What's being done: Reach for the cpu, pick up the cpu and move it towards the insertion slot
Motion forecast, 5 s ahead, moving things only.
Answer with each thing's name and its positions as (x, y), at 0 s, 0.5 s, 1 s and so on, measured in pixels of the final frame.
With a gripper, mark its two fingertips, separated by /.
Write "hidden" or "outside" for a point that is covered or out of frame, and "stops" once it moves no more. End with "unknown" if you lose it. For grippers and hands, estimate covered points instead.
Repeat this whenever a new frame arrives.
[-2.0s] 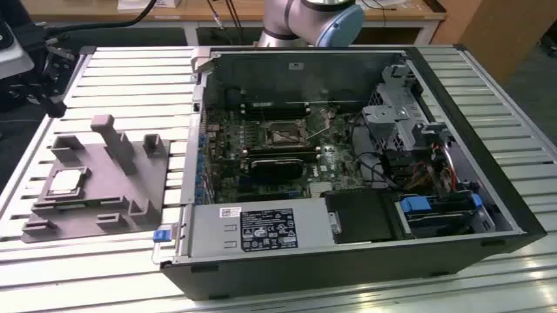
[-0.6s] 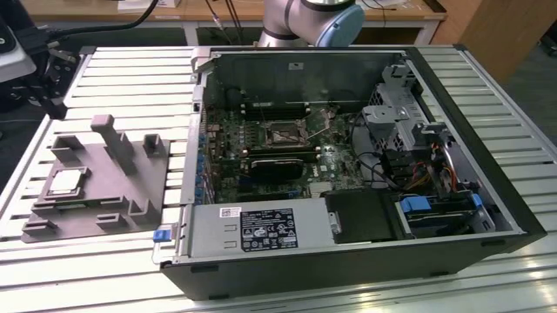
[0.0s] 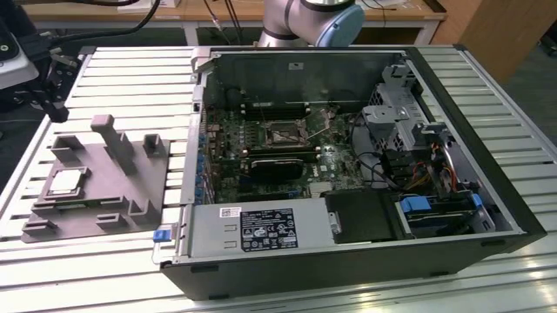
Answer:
gripper: (70, 119)/(70, 119) (70, 123)/(70, 123) (67, 127)/(67, 127) (64, 131)/(64, 131) (62, 135)/(62, 135) (61, 138)/(61, 138) (60, 141)/(60, 141) (60, 147)/(59, 147) (60, 150)/(60, 150) (61, 153)/(60, 153) (62, 156)/(62, 156)

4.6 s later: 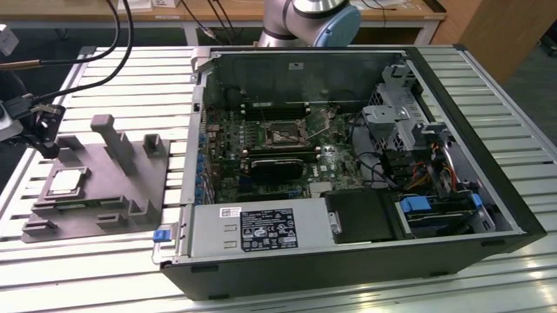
gripper: (61, 154)/(60, 154) (63, 157)/(62, 157) (65, 160)/(64, 160) (67, 164)/(66, 164) (68, 167)/(67, 167) (68, 170)/(67, 170) (68, 173)/(68, 173) (69, 176)/(68, 176) stops

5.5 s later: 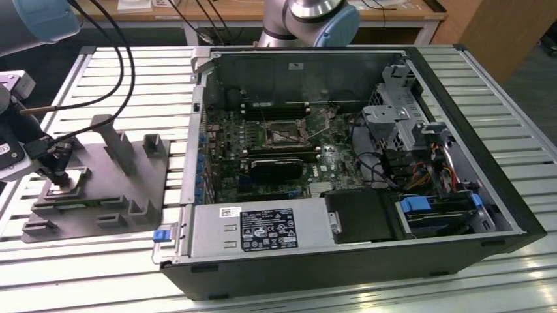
gripper: (70, 181)/(69, 181) (72, 180)/(67, 181) (78, 180)/(61, 181) (82, 179)/(56, 181) (85, 178)/(53, 182) (86, 179)/(55, 182) (87, 180)/(56, 183) (88, 181)/(57, 184) stops

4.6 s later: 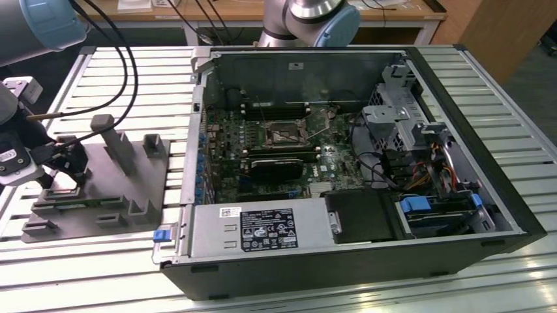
silver square CPU: (66, 181) (65, 180) (63, 179) (62, 178) (58, 174) (53, 170) (49, 166) (43, 161) (38, 156) (33, 152) (28, 146)
gripper: (88, 181)/(57, 184) (86, 182)/(61, 184) (86, 182)/(61, 184) (83, 179)/(57, 181) (79, 175)/(54, 177) (76, 171)/(49, 173) (72, 167)/(45, 169) (68, 162)/(41, 165) (64, 157)/(35, 159) (58, 151)/(29, 154) (54, 146)/(24, 148)

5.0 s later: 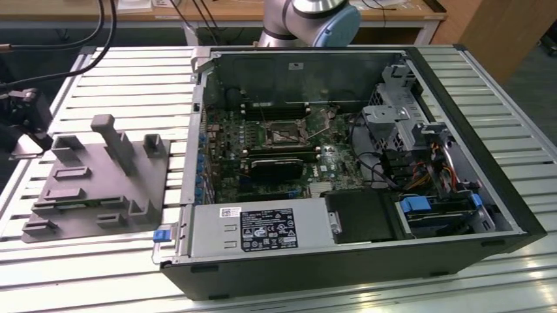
silver square CPU: (28, 146) (22, 141) (17, 136) (11, 131) (5, 124) (1, 116) (0, 109) hidden hidden hidden hidden
gripper: (54, 146)/(24, 148) (50, 141)/(20, 144) (46, 137)/(15, 139) (40, 131)/(9, 133) (34, 124)/(2, 126) (27, 116)/outside (19, 107)/outside (12, 98)/outside (4, 89)/outside outside outside

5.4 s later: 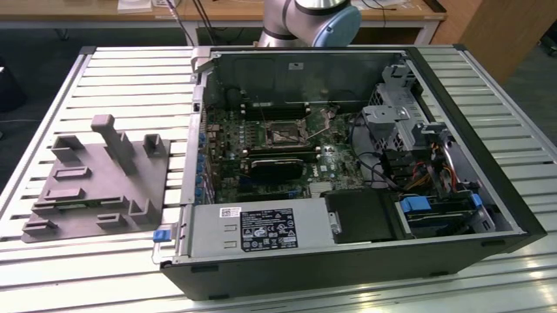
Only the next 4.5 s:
silver square CPU: hidden hidden hidden (0, 81) (2, 79) (6, 79) (14, 79) (22, 79) (29, 79) (37, 79)
gripper: (2, 82)/outside (10, 82)/outside (18, 82)/outside (25, 82)/outside (31, 81)/outside (38, 81)/(0, 83) (45, 81)/(8, 83) (53, 81)/(16, 83) (61, 81)/(25, 83) (69, 80)/(33, 83)

